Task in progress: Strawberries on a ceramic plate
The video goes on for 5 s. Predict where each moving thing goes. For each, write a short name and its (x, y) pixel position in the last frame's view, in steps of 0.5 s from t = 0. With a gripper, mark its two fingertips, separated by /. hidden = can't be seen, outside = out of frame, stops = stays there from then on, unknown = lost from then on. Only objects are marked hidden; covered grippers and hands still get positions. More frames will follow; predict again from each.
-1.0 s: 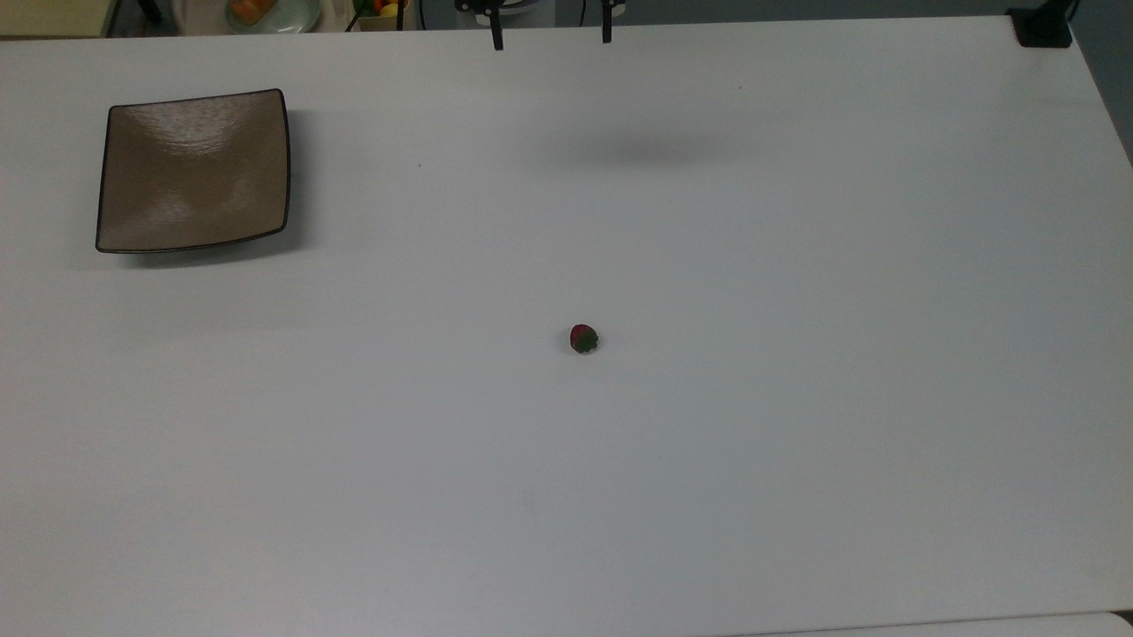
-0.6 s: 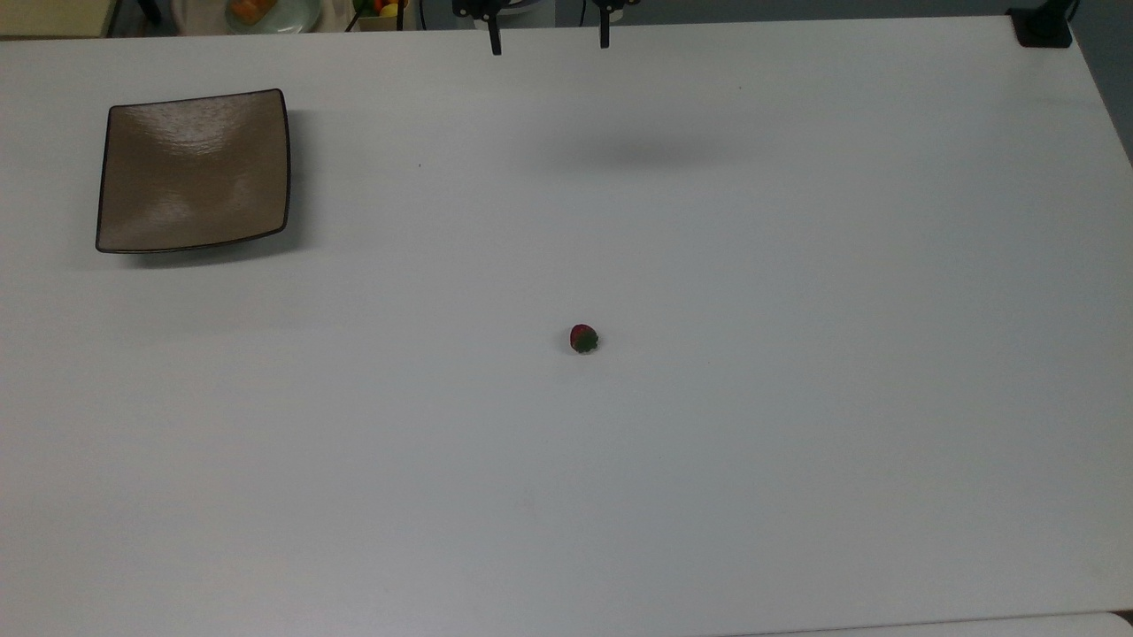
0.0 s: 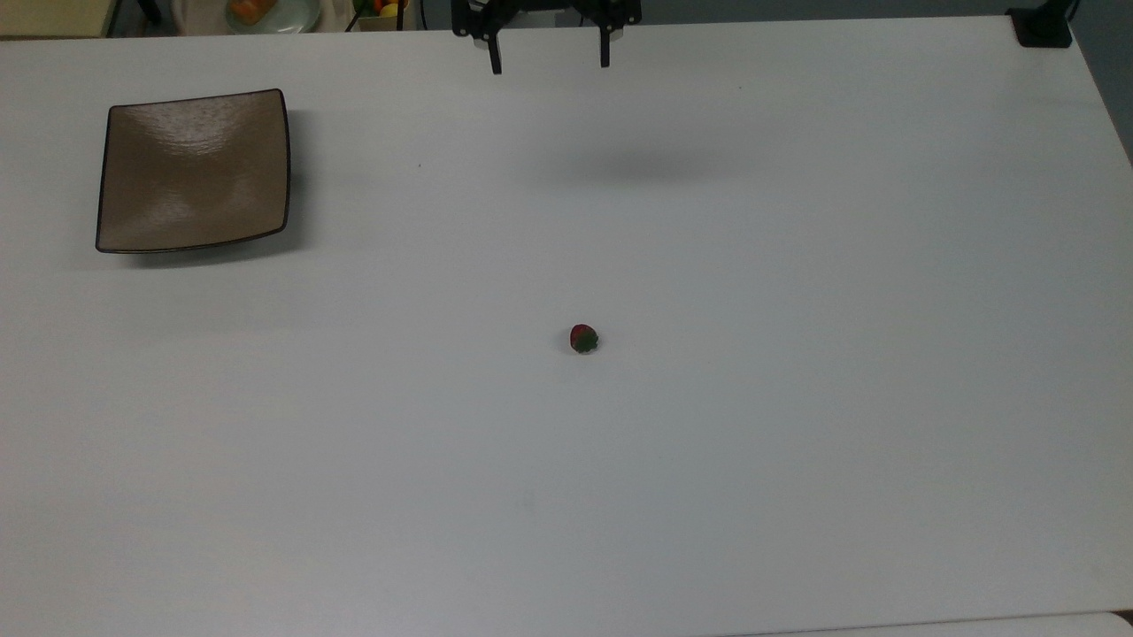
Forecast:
red and green strawberry: (582, 338) (582, 338) (582, 338) (582, 338) (582, 338) (582, 338) (582, 338) (582, 338) (586, 333) (560, 235) (508, 69)
gripper: (501, 65)/(598, 59) (515, 137)/(611, 130) (544, 224)/(635, 215) (548, 293)/(634, 284) (549, 325)/(629, 315) (542, 337)/(618, 327) (545, 346)/(617, 336) (569, 350)/(594, 347) (571, 350)/(597, 346) (546, 248)/(575, 246) (495, 59)/(527, 56)

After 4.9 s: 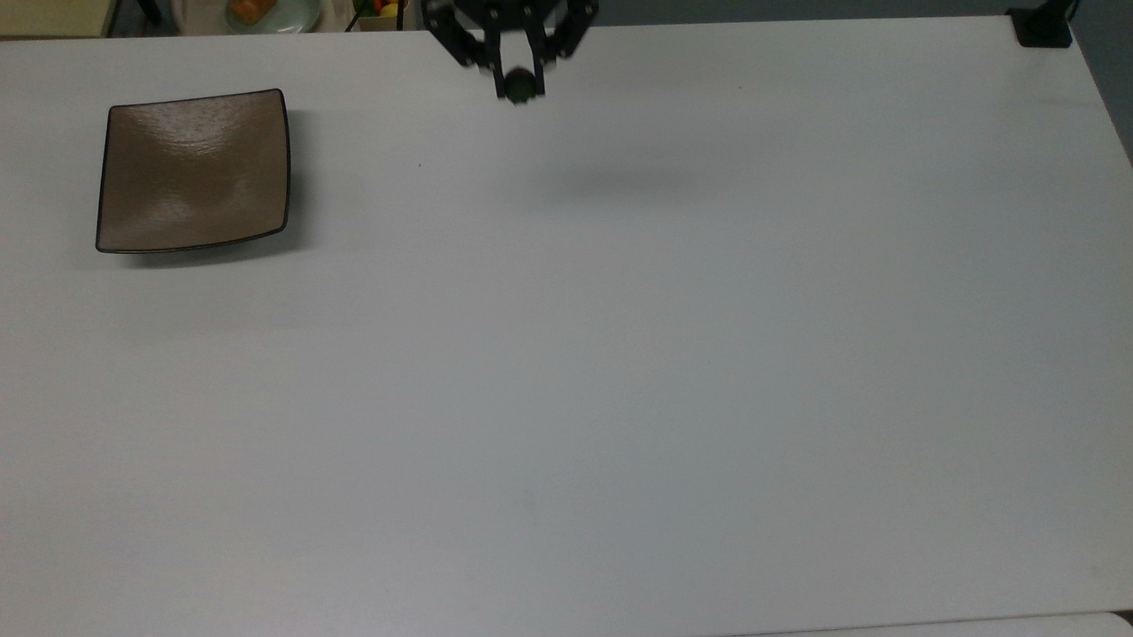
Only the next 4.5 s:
red and green strawberry: (519, 85) (465, 5) (311, 37) (248, 126) (224, 170) (205, 181) (196, 186) stops
gripper: (504, 90)/(535, 88) (445, 12)/(476, 7) (291, 42)/(320, 36) (231, 139)/(258, 136) (213, 183)/(239, 180) (186, 190)/(211, 189) (166, 193)/(222, 191) (135, 130)/(226, 136) outside (437, 1)/outside

